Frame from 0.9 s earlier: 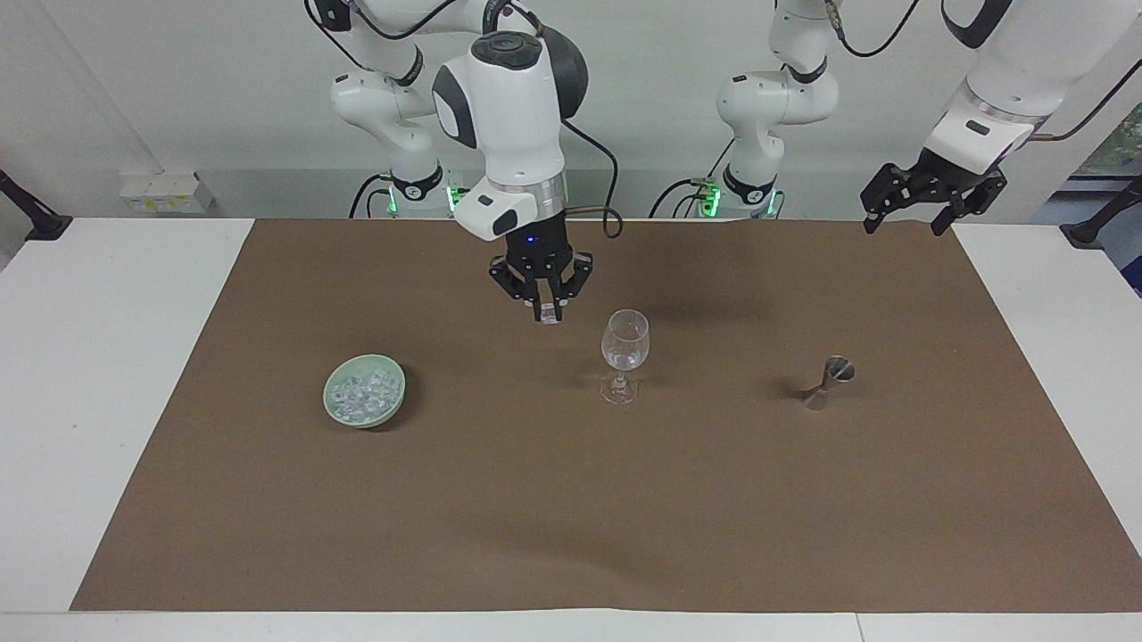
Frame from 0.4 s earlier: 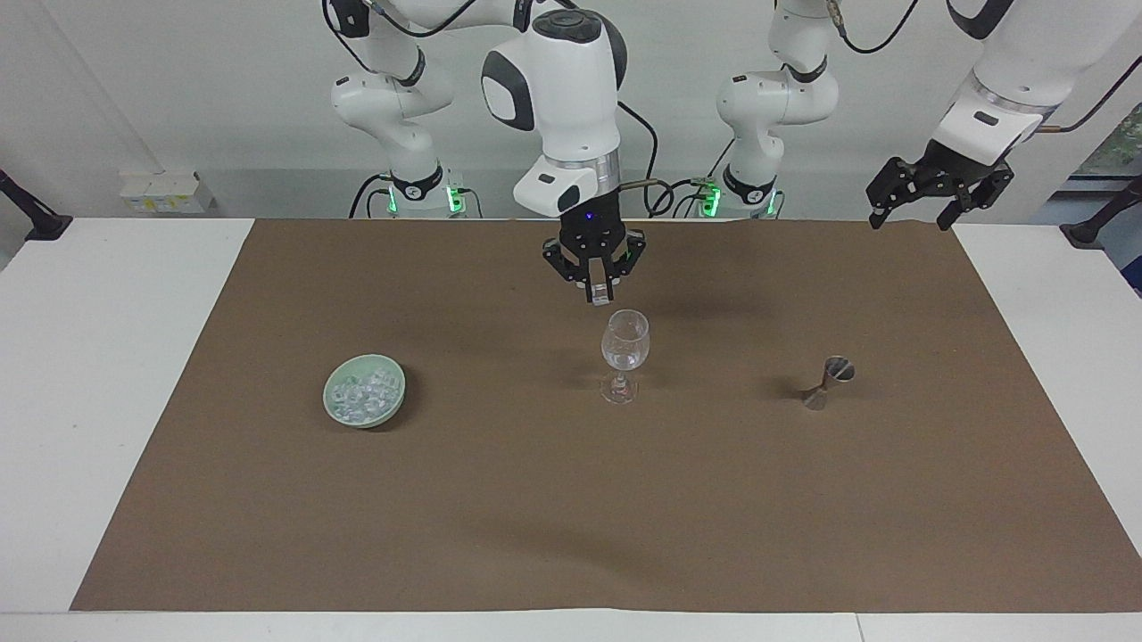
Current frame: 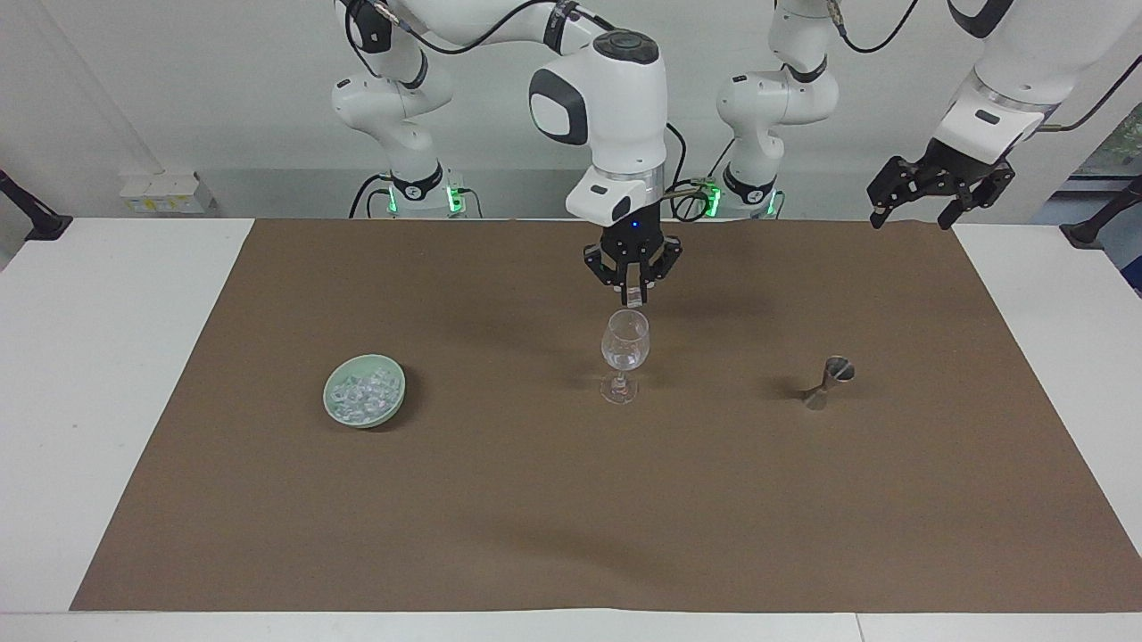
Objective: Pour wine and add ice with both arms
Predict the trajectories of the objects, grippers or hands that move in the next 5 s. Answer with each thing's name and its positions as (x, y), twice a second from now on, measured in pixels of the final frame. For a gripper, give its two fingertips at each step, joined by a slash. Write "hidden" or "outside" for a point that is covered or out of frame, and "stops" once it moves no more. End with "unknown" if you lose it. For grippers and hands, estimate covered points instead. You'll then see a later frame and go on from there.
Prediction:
clear ice cube: (633, 298) (633, 312) (633, 325) (633, 326) (626, 352) stops
robot's right gripper: (625, 302)/(640, 300) (626, 318)/(641, 316) (624, 329)/(639, 328) (623, 330)/(638, 329) (616, 331)/(644, 328) (608, 319)/(646, 317) (527, 294)/(589, 298) (428, 239)/(494, 243) (371, 227)/(434, 238) (311, 216)/(374, 227) (302, 218)/(364, 228)

